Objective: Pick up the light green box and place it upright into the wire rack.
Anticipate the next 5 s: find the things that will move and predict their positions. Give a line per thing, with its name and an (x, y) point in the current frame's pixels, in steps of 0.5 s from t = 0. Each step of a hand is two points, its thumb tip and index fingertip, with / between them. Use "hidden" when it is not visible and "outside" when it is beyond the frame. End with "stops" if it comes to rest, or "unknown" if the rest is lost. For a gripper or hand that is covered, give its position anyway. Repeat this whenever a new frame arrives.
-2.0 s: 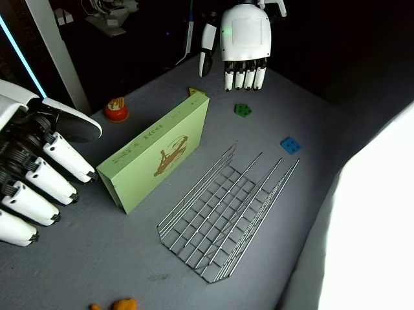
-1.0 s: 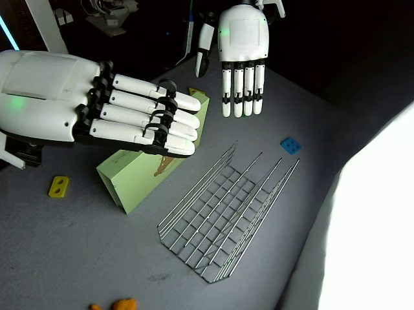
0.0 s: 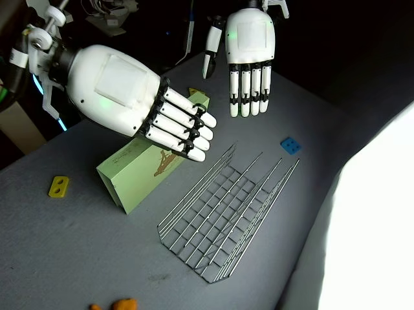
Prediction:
light green box: (156, 150) (156, 150) (156, 150) (156, 150) (156, 147) (162, 139) (182, 136) (194, 130) (196, 142) (199, 148) (199, 156)
left robot hand: (153, 108)/(215, 124) (155, 119)/(216, 142) (159, 124)/(209, 146) (162, 128)/(194, 144) (164, 121)/(190, 132) (171, 101)/(198, 110) (189, 94)/(218, 103) (197, 82)/(226, 88) (201, 101)/(231, 108) (205, 111)/(234, 119) (204, 124)/(232, 131)

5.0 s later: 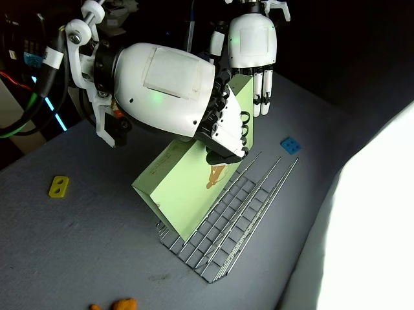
light green box: (199, 156) (199, 160) (196, 162) (194, 163) (193, 167) (193, 173) (193, 176) (194, 177) (197, 180) (204, 182) (202, 181)
metal wire rack: (224, 213) (223, 211) (219, 208) (215, 205) stops
left robot hand: (204, 124)/(232, 131) (204, 129)/(231, 136) (201, 134)/(227, 140) (198, 138)/(224, 145) (197, 143)/(222, 150) (198, 148)/(223, 156) (198, 150)/(224, 158) (199, 152)/(226, 160) (198, 153)/(233, 164) (193, 151)/(252, 167) (193, 143)/(260, 160)

